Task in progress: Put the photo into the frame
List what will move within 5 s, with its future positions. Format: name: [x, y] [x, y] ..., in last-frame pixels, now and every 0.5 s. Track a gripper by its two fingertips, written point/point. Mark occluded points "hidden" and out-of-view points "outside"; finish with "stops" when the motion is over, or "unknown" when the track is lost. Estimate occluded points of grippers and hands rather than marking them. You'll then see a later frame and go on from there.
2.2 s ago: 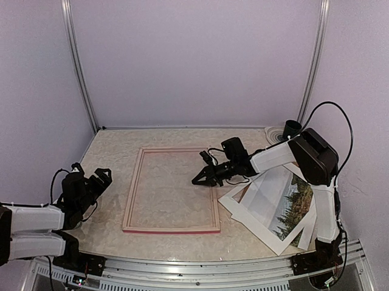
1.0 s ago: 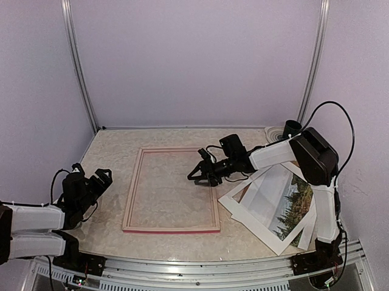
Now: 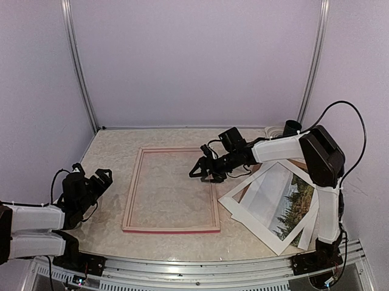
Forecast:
robot's right gripper: [190, 175]/[201, 180] [194, 176]/[207, 180] [199, 174]/[213, 177] [207, 171]/[220, 171] [211, 182]/[224, 180] [209, 191]/[222, 187] [211, 198]/[225, 194] [209, 207]/[223, 201] [214, 207]/[228, 201] [211, 210]/[225, 203] [212, 212]/[226, 205]

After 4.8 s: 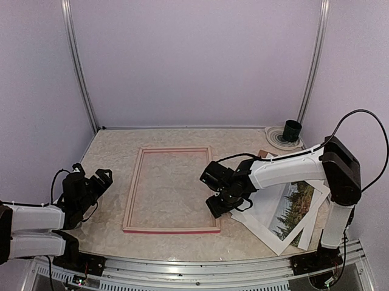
robot's left gripper: [98, 185]/[110, 171] [98, 185]/[110, 171] [98, 185]/[110, 171] [98, 185]/[110, 171] [98, 185]/[110, 171] [98, 185]/[110, 171] [98, 185]/[110, 171] [98, 185]/[110, 171] [98, 185]/[110, 171] [102, 181]/[116, 167] [114, 183]/[130, 173]
robot's right gripper: [212, 212]/[226, 205] [211, 212]/[225, 205] [208, 192]/[222, 185] [212, 191]/[226, 185] [209, 189]/[223, 183] [209, 182]/[223, 176] [212, 175]/[225, 169] [209, 168]/[222, 162] [209, 160]/[222, 155] [209, 164]/[223, 160] [216, 194]/[228, 190]

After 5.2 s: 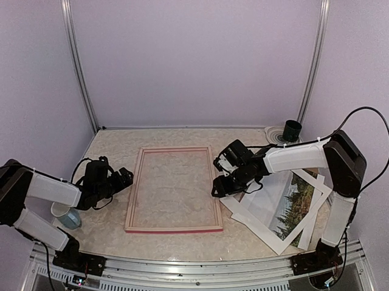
pink wooden picture frame: [175, 188] [173, 187] [167, 186] [162, 182] [163, 177] [164, 173] stops
robot's left gripper: [116, 184]/[132, 174] [116, 184]/[133, 174] [116, 184]/[133, 175] [115, 184]/[132, 174] [115, 183]/[132, 173] [113, 181]/[130, 170] [112, 180]/[128, 169] [124, 173]/[141, 167] [161, 166]/[179, 166] [166, 171]/[184, 173] [153, 168]/[171, 170]
robot's right gripper: [213, 195]/[224, 192] [207, 194]/[216, 192] [203, 188]/[210, 188] [197, 179]/[201, 180] [200, 176]/[203, 177] [200, 173]/[204, 174] [196, 164]/[211, 167] [228, 164]/[246, 168] [236, 185]/[251, 192] [230, 180]/[243, 193] [228, 179]/[240, 195]

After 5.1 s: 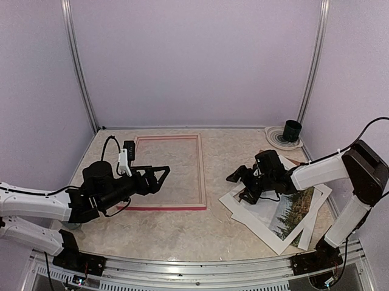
white mat board: [277, 201] [277, 201] [272, 199] [267, 197] [262, 196] [257, 194] [247, 193] [231, 191] stops
robot's left gripper: [152, 168]/[169, 169] [146, 167]/[163, 168] [144, 166]/[161, 167] [144, 166]/[161, 167] [144, 166]/[161, 167] [144, 166]/[161, 167] [138, 167]/[155, 165] [117, 166]/[133, 159] [128, 175]/[147, 171] [164, 162]/[183, 162] [183, 162]/[202, 163]
robot's right gripper: [228, 178]/[240, 195] [227, 176]/[238, 193] [223, 173]/[231, 190] [216, 175]/[223, 189] [213, 177]/[219, 190] [214, 173]/[219, 186] [198, 158]/[205, 169] [163, 172]/[173, 179] [190, 180]/[203, 187] [244, 179]/[256, 191] [254, 202]/[265, 216]

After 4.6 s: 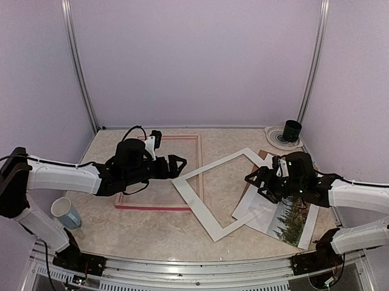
white mat board: [231, 191] [231, 191] [231, 191] [231, 191] [230, 190] [230, 189] [227, 189] [221, 187] [211, 184] [200, 182] [194, 178]
robot's left gripper: [166, 162]/[185, 162] [184, 161]/[202, 163] [186, 160]/[205, 161] [183, 163]/[200, 164] [180, 169]/[195, 170] [181, 175]/[195, 175] [180, 179]/[192, 177] [174, 176]/[186, 173] [160, 183]/[173, 180] [148, 188]/[162, 185] [142, 190]/[157, 186]
robot's right gripper: [246, 178]/[258, 191] [254, 203]/[265, 216] [245, 209]/[256, 223] [229, 216]/[241, 230] [226, 216]/[238, 229] [223, 214]/[235, 227] [222, 214]/[235, 226] [217, 213]/[232, 222] [213, 213]/[230, 219] [210, 205]/[227, 209] [208, 199]/[226, 200]

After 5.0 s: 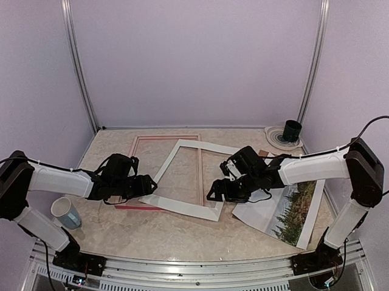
pink wooden picture frame: [163, 172] [163, 172] [163, 172] [163, 172] [163, 172] [163, 172] [164, 171] [165, 169] [168, 172] [171, 176] [171, 176]
robot's left gripper: [142, 190]/[157, 186] [137, 189]/[152, 184] [119, 176]/[137, 169] [107, 176]/[125, 166] [111, 177]/[126, 169] [119, 176]/[131, 172] [120, 177]/[127, 175] [125, 178]/[129, 177] [127, 182]/[131, 181] [130, 185]/[134, 185] [130, 186]/[134, 185]
robot's right gripper: [208, 197]/[226, 199] [206, 192]/[224, 193] [219, 184]/[236, 188] [222, 171]/[236, 179] [218, 170]/[231, 180] [217, 168]/[231, 178] [217, 169]/[231, 178] [217, 170]/[231, 178] [220, 163]/[233, 171] [225, 165]/[240, 171] [226, 171]/[241, 179]

